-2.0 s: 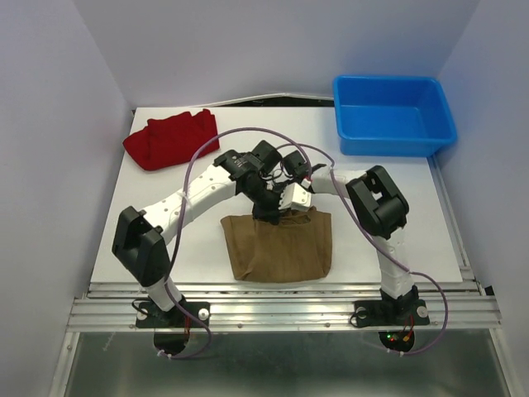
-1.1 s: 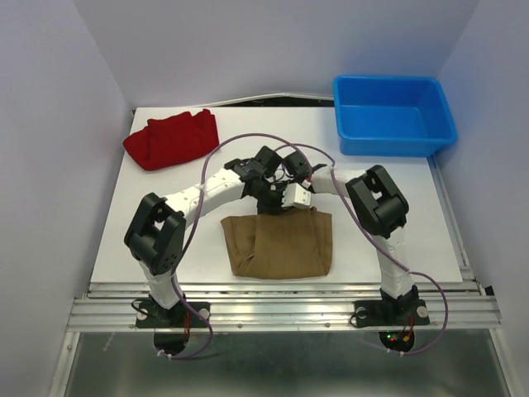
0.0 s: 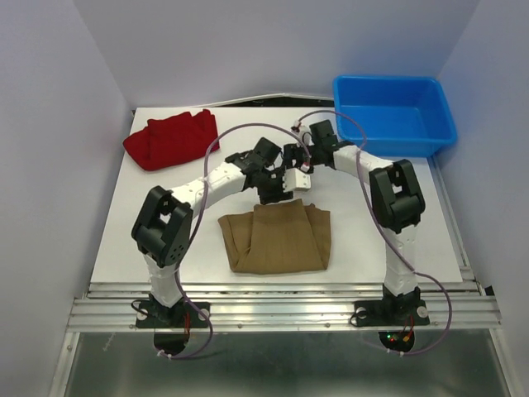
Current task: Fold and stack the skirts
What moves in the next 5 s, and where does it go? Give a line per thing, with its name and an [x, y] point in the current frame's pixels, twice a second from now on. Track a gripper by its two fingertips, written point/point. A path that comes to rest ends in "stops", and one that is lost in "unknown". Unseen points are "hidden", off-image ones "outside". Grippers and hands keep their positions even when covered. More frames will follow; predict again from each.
brown skirt: [277, 238] [277, 238] [276, 231] [272, 186] [274, 183] [275, 182] [276, 182] [277, 181] [279, 178] [279, 179] [277, 182]
robot's left gripper: [277, 187]/[278, 202] [266, 201]/[272, 212] [251, 221]/[258, 223] [234, 175]/[245, 178] [216, 180]/[233, 176] [197, 191]/[212, 180] [184, 189]/[199, 176] [196, 196]/[210, 183] [219, 188]/[231, 173] [240, 186]/[249, 170] [251, 184]/[256, 174]
robot's right gripper: [276, 177]/[288, 175] [287, 186]/[296, 181] [285, 228]/[294, 226] [278, 182]/[289, 177] [267, 172]/[284, 162] [229, 187]/[241, 170] [232, 199]/[241, 185] [238, 193]/[238, 193] [241, 188]/[241, 188] stops

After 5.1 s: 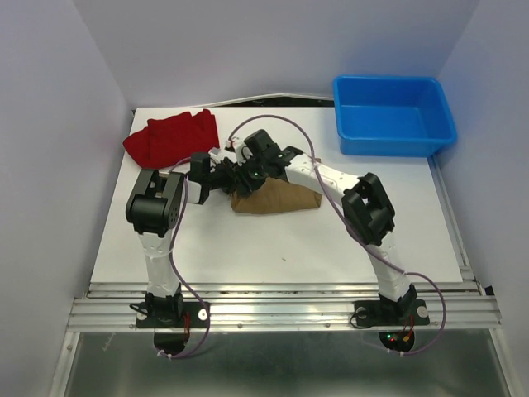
brown skirt: [276, 183] [273, 183] [267, 183] [258, 181] [246, 167] [239, 137] [215, 126] [187, 133] [173, 138] [167, 137] [164, 137]
robot's left gripper: [251, 185]/[255, 177] [247, 180]/[249, 178] [241, 182]/[244, 181] [234, 181]/[237, 180] [222, 169]/[225, 170] [216, 137]/[219, 138] [187, 112]/[191, 113] [153, 140]/[156, 140] [142, 136]/[146, 136] [123, 130]/[148, 129] [90, 117]/[121, 122]
robot's right gripper: [238, 193]/[244, 187] [295, 168]/[313, 163] [312, 191]/[330, 197] [282, 188]/[294, 191] [275, 168]/[275, 168] [267, 134]/[267, 134] [246, 112]/[246, 112] [215, 134]/[215, 134] [228, 126]/[248, 118] [237, 116]/[258, 105] [284, 144]/[304, 135]

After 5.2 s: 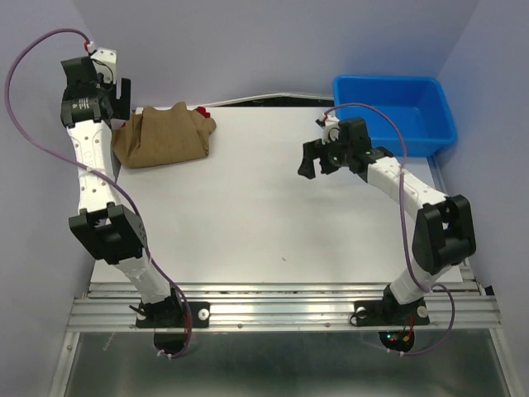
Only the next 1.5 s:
robot's left gripper: [89, 105]/[121, 110] [128, 136]/[141, 138] [119, 126]/[146, 129] [195, 150]/[220, 161]
robot's right gripper: [299, 171]/[319, 163] [303, 180]/[323, 174] [318, 176]/[339, 174] [342, 182]/[365, 181]

